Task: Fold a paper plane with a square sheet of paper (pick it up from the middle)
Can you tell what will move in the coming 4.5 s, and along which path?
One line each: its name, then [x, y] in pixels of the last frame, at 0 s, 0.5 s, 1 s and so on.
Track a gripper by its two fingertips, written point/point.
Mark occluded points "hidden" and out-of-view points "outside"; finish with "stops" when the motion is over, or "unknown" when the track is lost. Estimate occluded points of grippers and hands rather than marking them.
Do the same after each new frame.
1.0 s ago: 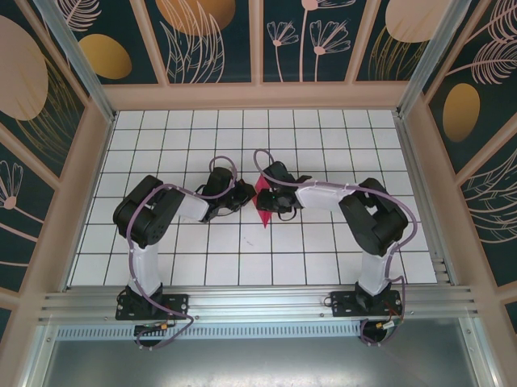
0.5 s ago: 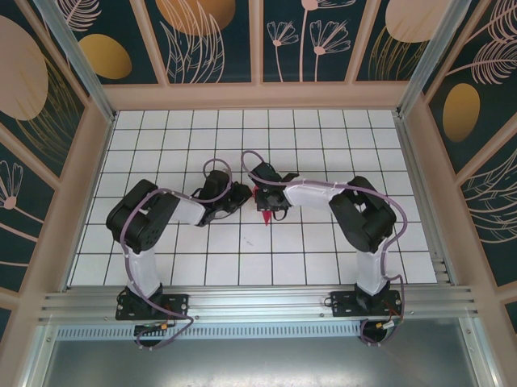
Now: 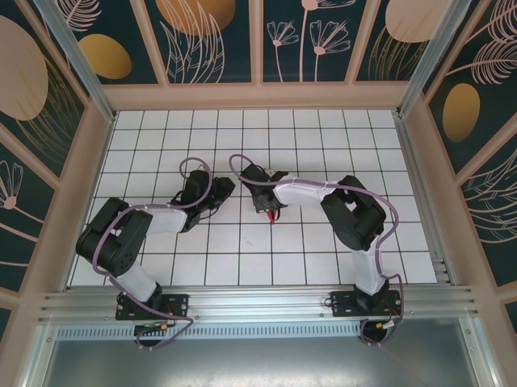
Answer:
robot's left gripper: [231, 187]/[233, 184] [231, 187]/[234, 184] [233, 190]/[235, 187] [234, 189]/[236, 186] [234, 188]/[237, 186] [229, 180]/[233, 177] [174, 166]/[200, 156] [130, 186]/[157, 175] [137, 178]/[165, 173] [132, 179]/[161, 173]
robot's right gripper: [269, 203]/[271, 202] [270, 203]/[272, 202] [270, 201]/[271, 201] [270, 198]/[271, 198] [270, 203]/[274, 203] [265, 182]/[284, 182] [353, 155]/[380, 165] [356, 178]/[381, 186] [349, 177]/[372, 180] [348, 175]/[375, 178]

